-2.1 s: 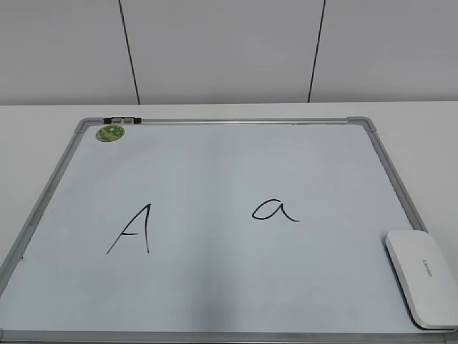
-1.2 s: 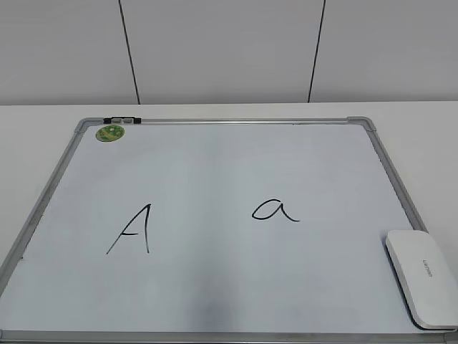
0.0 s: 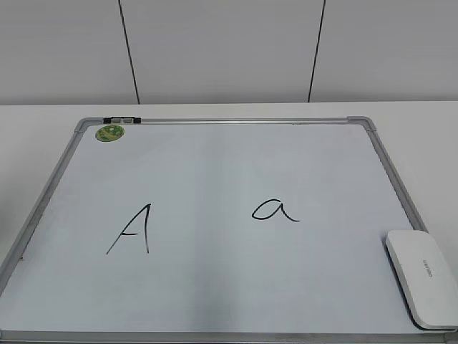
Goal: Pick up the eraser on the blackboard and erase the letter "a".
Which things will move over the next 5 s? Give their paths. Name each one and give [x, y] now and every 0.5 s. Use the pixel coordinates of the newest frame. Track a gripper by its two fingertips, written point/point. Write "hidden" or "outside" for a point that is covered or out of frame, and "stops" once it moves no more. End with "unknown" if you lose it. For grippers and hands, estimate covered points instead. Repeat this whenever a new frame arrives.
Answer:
left gripper: outside [26, 188]/[0, 188] [34, 190]/[0, 189] [40, 189]/[4, 189] [46, 195]/[11, 196] [47, 198]/[20, 200] [48, 200]/[28, 202] [48, 201]/[37, 204] stops

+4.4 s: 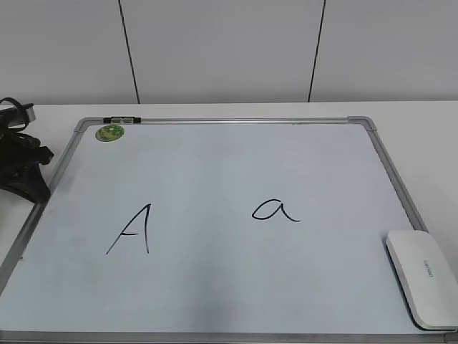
white eraser: [424, 279] [424, 279] [424, 279] [424, 279] [424, 279] [426, 279] [398, 209] [346, 197] [321, 198] [313, 200] [266, 221]
right gripper: outside outside [420, 269]/[457, 265] [407, 280]/[457, 277] [399, 287]/[457, 283] [403, 289]/[457, 281] [372, 217]/[428, 205] [324, 204]/[370, 191] [302, 205]/[344, 192] [295, 208]/[335, 193] [247, 229]/[285, 206]

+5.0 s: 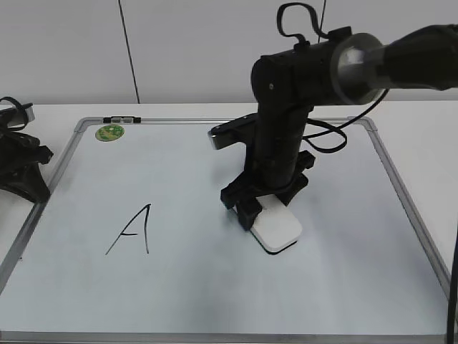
white eraser: [266, 221] [252, 229] [283, 207] [317, 189] [350, 169] [367, 158] [375, 166] [382, 179] [388, 191] stops
right gripper: [247, 229]/[285, 206] [232, 240]/[270, 214] [264, 215]/[302, 196] [298, 196]/[338, 180] [329, 175]/[372, 164] [345, 164]/[391, 157] [353, 172]/[399, 166] [360, 184]/[406, 178] [366, 196]/[413, 191] [366, 198]/[413, 194] [371, 173]/[417, 170]

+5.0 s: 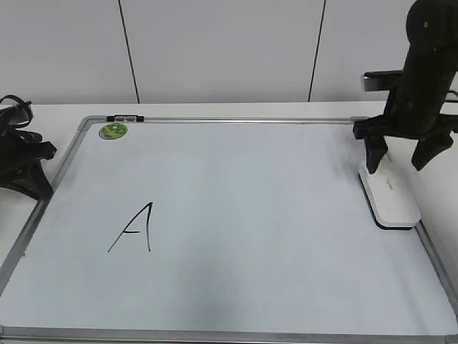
left gripper: [49, 198]/[39, 200] [54, 194]/[35, 199] [43, 132]/[13, 139] [16, 97]/[0, 105] outside outside outside outside outside outside outside
right gripper: [371, 173]/[417, 170] [369, 141]/[414, 137] [366, 120]/[411, 118] [405, 67]/[448, 65] [457, 96]/[457, 95] outside outside outside outside outside outside

